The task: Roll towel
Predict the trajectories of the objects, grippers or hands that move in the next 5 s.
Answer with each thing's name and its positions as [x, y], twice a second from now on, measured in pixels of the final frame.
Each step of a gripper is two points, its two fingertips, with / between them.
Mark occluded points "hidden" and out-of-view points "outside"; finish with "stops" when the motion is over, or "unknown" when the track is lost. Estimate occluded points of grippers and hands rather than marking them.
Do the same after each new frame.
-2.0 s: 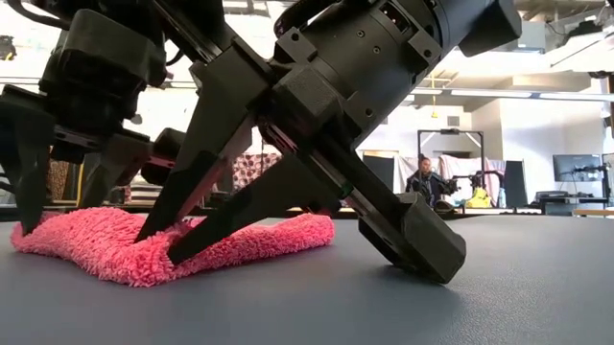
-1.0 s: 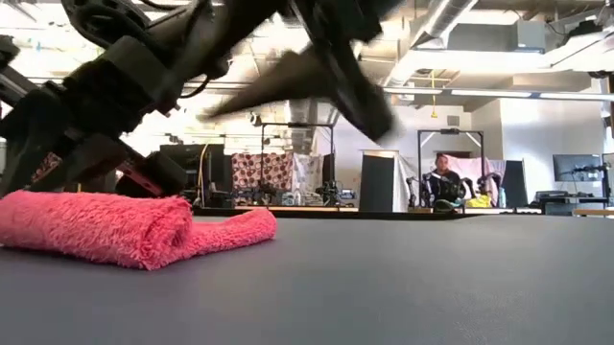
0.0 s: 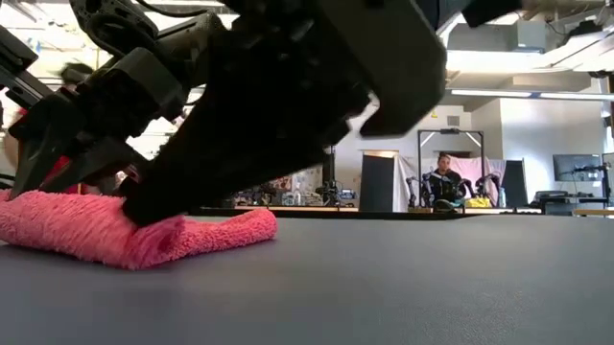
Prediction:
pink towel: [126, 230] [120, 227] [108, 224] [104, 224] [106, 225] [106, 225] [104, 222] [102, 222] [106, 221] stops
left gripper: [12, 199]/[34, 196] [11, 198]/[33, 196] [3, 189]/[15, 188] [6, 179]/[15, 181] [34, 148]/[49, 159] [54, 175]/[72, 176] [46, 195]/[66, 196] [41, 203]/[61, 203] [84, 121]/[109, 138] [17, 210]/[53, 211] [13, 215]/[45, 213]
right gripper: [129, 217]/[149, 217] [134, 251]/[165, 241] [157, 241]/[191, 235] [152, 236]/[191, 237] [149, 236]/[191, 240] [148, 232]/[189, 237] [150, 219]/[186, 227] [160, 228]/[195, 239] [163, 229]/[196, 241] [166, 227]/[196, 237] [183, 206]/[212, 221]

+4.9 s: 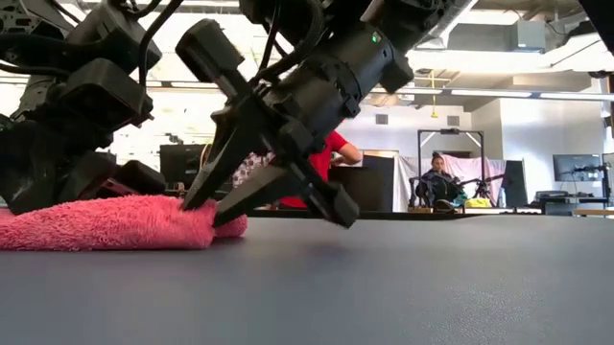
pink towel: [107, 225] [108, 224] [109, 223] [109, 223] [105, 226] [99, 227] [98, 224] [104, 225] [110, 227] [116, 229] [121, 230]
left gripper: [13, 215]/[46, 213] [8, 215]/[40, 213] [3, 216]/[33, 214] [1, 216]/[32, 214] [0, 217]/[30, 215] [0, 214]/[28, 212] [11, 205]/[39, 203] [53, 199]/[86, 199] [79, 206]/[107, 205] [85, 194]/[109, 193] [83, 167]/[104, 167]
right gripper: [183, 209]/[213, 224] [183, 187]/[206, 197] [181, 167]/[198, 173] [160, 176]/[177, 181] [161, 238]/[165, 214] [164, 238]/[182, 233] [157, 229]/[184, 231] [137, 216]/[170, 223] [130, 217]/[163, 225] [127, 224]/[162, 231] [123, 219]/[157, 228]

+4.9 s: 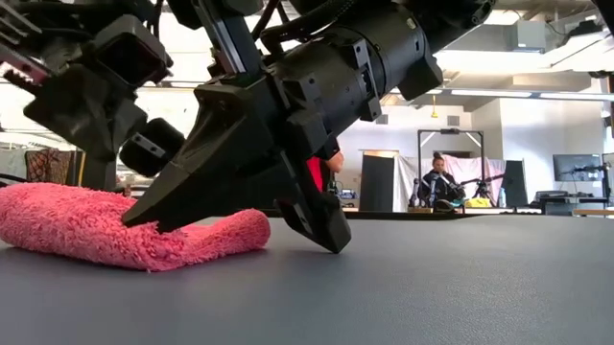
pink towel: [122, 230] [121, 229] [117, 228] [111, 227] [105, 227] [101, 225] [98, 223] [96, 221] [93, 220] [90, 222] [86, 223]
left gripper: [100, 160]/[114, 159] [37, 187]/[78, 188] [0, 203]/[52, 206] [0, 204]/[42, 205] [0, 205]/[33, 205] [8, 203]/[36, 203] [28, 197]/[59, 199] [48, 191]/[82, 195] [50, 192]/[87, 195] [28, 201]/[65, 202] [5, 211]/[43, 209]
right gripper: [124, 221]/[158, 230] [121, 214]/[153, 223] [124, 211]/[152, 221] [138, 214]/[159, 226] [151, 218]/[165, 231] [161, 220]/[171, 235] [166, 223]/[176, 237] [170, 225]/[180, 240] [172, 222]/[184, 237] [171, 211]/[186, 225] [170, 200]/[188, 214]

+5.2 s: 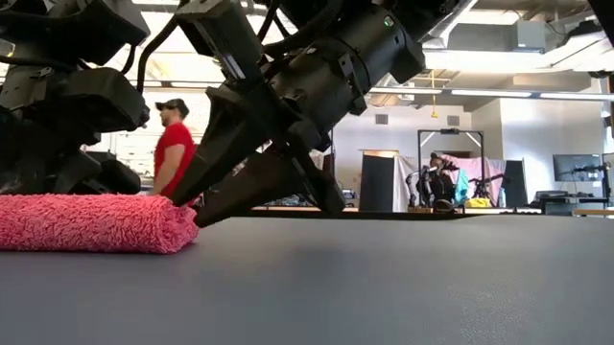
pink towel: [86, 223] [86, 223] [83, 222] [83, 222] [81, 223] [79, 222] [78, 221] [76, 219] stops
left gripper: [5, 211]/[43, 209] [2, 210]/[38, 209] [0, 209]/[27, 207] [0, 209]/[27, 207] [0, 209]/[25, 207] [0, 210]/[23, 208] [0, 212]/[19, 209] [0, 214]/[16, 210] [0, 214]/[12, 211] [0, 213]/[7, 210] [0, 213]/[4, 210]
right gripper: [173, 203]/[197, 223] [163, 121]/[198, 159] [140, 148]/[167, 158] [138, 182]/[163, 186] [120, 232]/[151, 224] [107, 242]/[143, 234] [98, 224]/[137, 225] [88, 206]/[132, 215] [85, 196]/[129, 210] [85, 192]/[128, 208] [87, 176]/[127, 197]

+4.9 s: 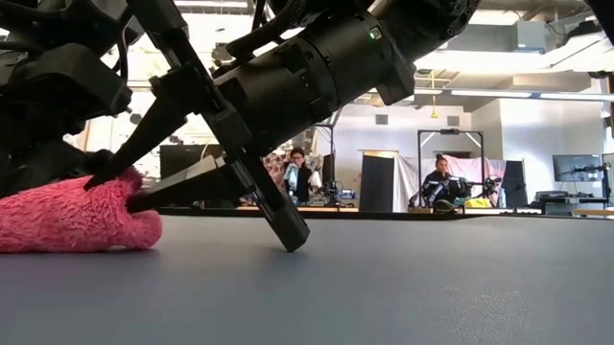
pink towel: [73, 218] [73, 216] [73, 215] [75, 215] [78, 215] [81, 215] [82, 216] stops
left gripper: [0, 213]/[4, 210] [0, 213]/[4, 210] [0, 213]/[4, 210] [0, 213]/[10, 210] [0, 213]/[15, 210] [0, 213]/[21, 210] stops
right gripper: [85, 188]/[128, 206] [93, 129]/[127, 161] [100, 71]/[127, 116] [88, 107]/[121, 133] [75, 143]/[116, 150] [63, 179]/[111, 168] [95, 216]/[138, 205] [102, 222]/[150, 216] [98, 182]/[150, 184] [82, 140]/[119, 149] [56, 135]/[106, 147]

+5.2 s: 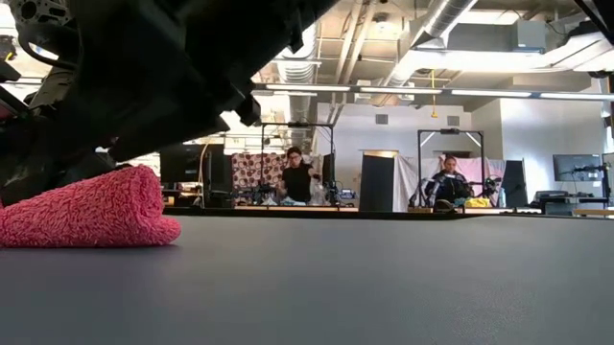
pink towel: [85, 213] [79, 227] [78, 228] [76, 229] [73, 223] [73, 223] [72, 223] [69, 224] [64, 225] [59, 227] [55, 228]
left gripper: [2, 210]/[24, 208] [3, 212]/[25, 210] [2, 212]/[26, 210] [6, 211]/[35, 210] [36, 193]/[58, 196] [21, 188]/[34, 191] [6, 184]/[10, 185] [0, 187]/[0, 187] [0, 195]/[0, 194] [0, 203]/[0, 201] outside
right gripper: [50, 144]/[112, 155] [52, 242]/[145, 221] [57, 234]/[144, 222] [82, 232]/[135, 228] [84, 240]/[121, 236] [83, 240]/[118, 236] [81, 240]/[116, 237] [63, 237]/[106, 240] [35, 234]/[91, 245] [6, 230]/[76, 251] [0, 238]/[76, 244]

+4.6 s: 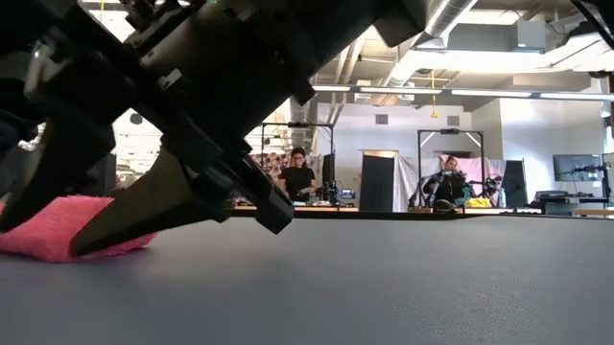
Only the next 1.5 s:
right gripper: [0, 229]/[73, 252] [0, 240]/[77, 242] [0, 250]/[82, 232] [0, 257]/[84, 226]

